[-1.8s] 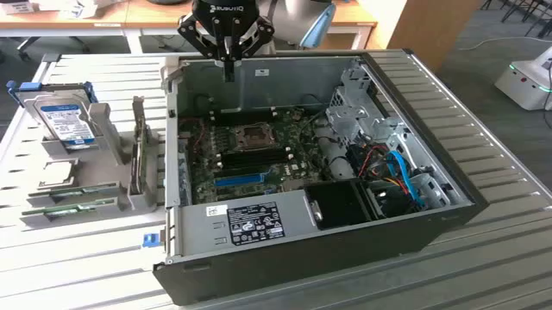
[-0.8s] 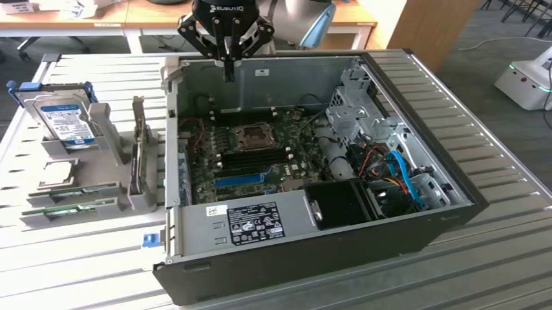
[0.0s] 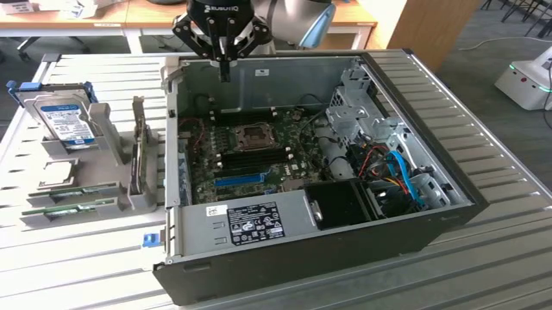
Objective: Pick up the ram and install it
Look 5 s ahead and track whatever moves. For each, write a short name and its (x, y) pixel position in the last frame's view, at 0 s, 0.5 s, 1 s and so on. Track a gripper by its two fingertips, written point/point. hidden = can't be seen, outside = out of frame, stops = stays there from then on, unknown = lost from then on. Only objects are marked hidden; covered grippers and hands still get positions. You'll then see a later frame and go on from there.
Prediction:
black Robotiq gripper: (223, 81)/(228, 81) (215, 82)/(221, 82) (206, 82)/(211, 82) (194, 82)/(200, 82) (182, 83)/(187, 83) (168, 84)/(173, 84) (155, 84)/(160, 84) (145, 85)/(151, 85) (133, 86)/(139, 86) (122, 87)/(128, 87) (110, 88)/(116, 88)

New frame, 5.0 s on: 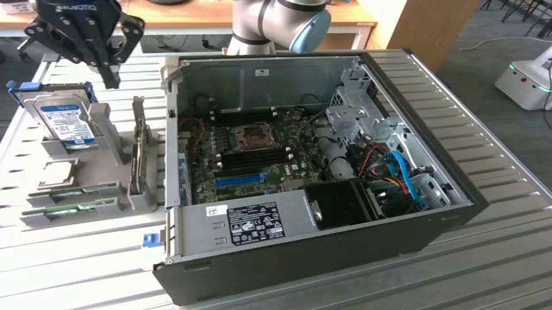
black Robotiq gripper: (110, 88)/(116, 88) (96, 89)/(102, 88) (83, 90)/(89, 89) (72, 90)/(78, 90) (61, 92)/(67, 92) (50, 93)/(56, 93) (39, 94)/(46, 94) (31, 95)/(38, 95) (28, 95)/(35, 95) stops

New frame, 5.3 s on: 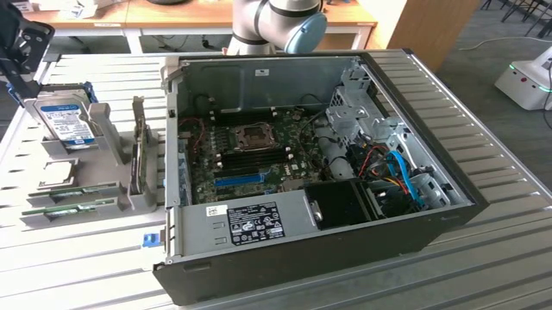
black Robotiq gripper: (27, 97)/(34, 97) (26, 100)/(33, 99) (24, 104)/(31, 103) (23, 107)/(30, 106) (22, 110)/(29, 109) stops

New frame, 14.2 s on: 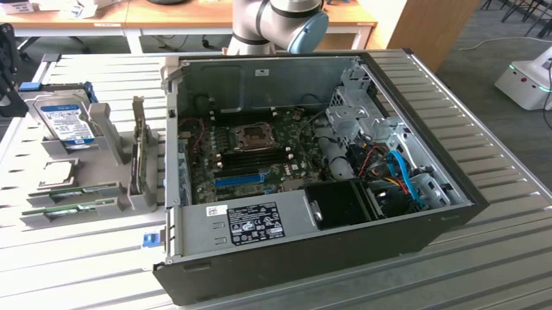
black Robotiq gripper: (16, 116)/(19, 112) (15, 117)/(19, 112) (15, 117)/(18, 112) (15, 117)/(18, 113) (14, 119)/(17, 115) (13, 121)/(17, 117) (13, 121)/(16, 117) (14, 123)/(18, 118) (17, 125)/(20, 121) (21, 129)/(24, 125) (25, 134)/(27, 130)

